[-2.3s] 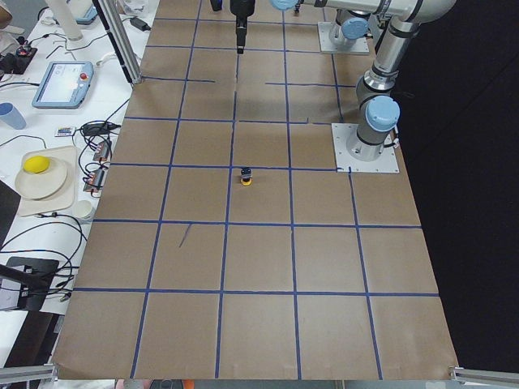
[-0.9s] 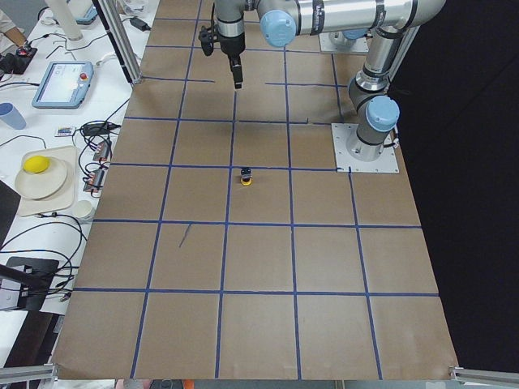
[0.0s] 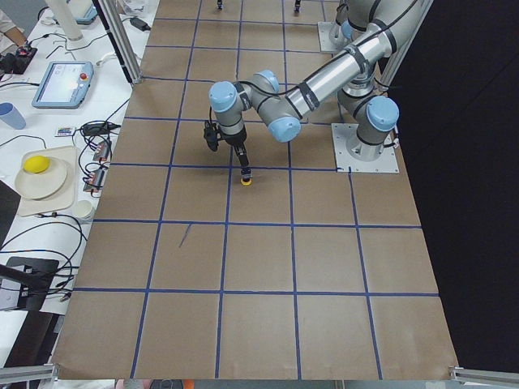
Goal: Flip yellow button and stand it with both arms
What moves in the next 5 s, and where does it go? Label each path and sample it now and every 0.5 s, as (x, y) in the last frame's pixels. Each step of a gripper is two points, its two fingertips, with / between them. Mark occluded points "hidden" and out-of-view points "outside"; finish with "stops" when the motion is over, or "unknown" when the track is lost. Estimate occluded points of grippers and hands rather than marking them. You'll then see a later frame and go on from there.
yellow push button with black body: (246, 176) (246, 176) (246, 176) (244, 163) (239, 130) (234, 101) hidden hidden hidden hidden hidden
gripper: (246, 173)/(246, 166) (246, 174)/(246, 169) (246, 176)/(246, 171) (245, 164)/(245, 160) (241, 133)/(240, 128) (237, 101)/(236, 97) (239, 71)/(239, 67) (241, 40)/(243, 37) (240, 27)/(243, 25) (238, 19)/(242, 18) (238, 12)/(242, 12)

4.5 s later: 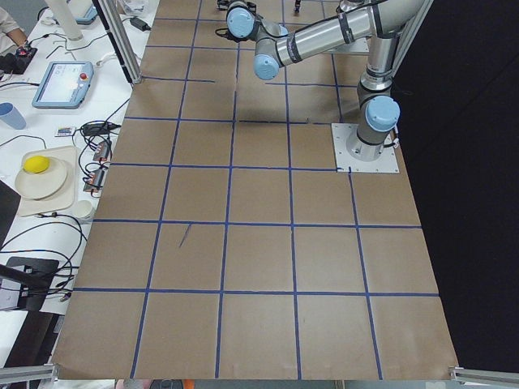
gripper: (238, 19)/(242, 19) (238, 13)/(242, 13) (238, 7)/(242, 7) (238, 5)/(242, 5) stops

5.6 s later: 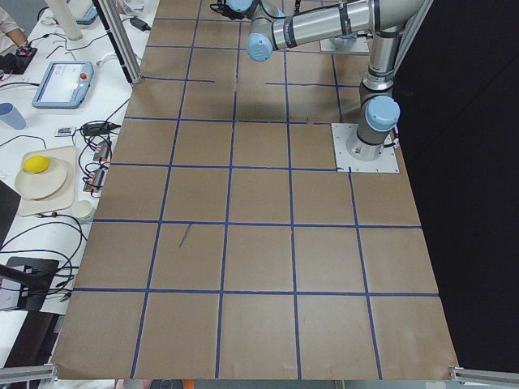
gripper: (238, 2)/(245, 1) (240, 8)/(246, 5) (243, 13)/(247, 10) (246, 19)/(249, 15) (251, 31)/(254, 27) (257, 43)/(258, 38) (261, 52)/(262, 47) stops

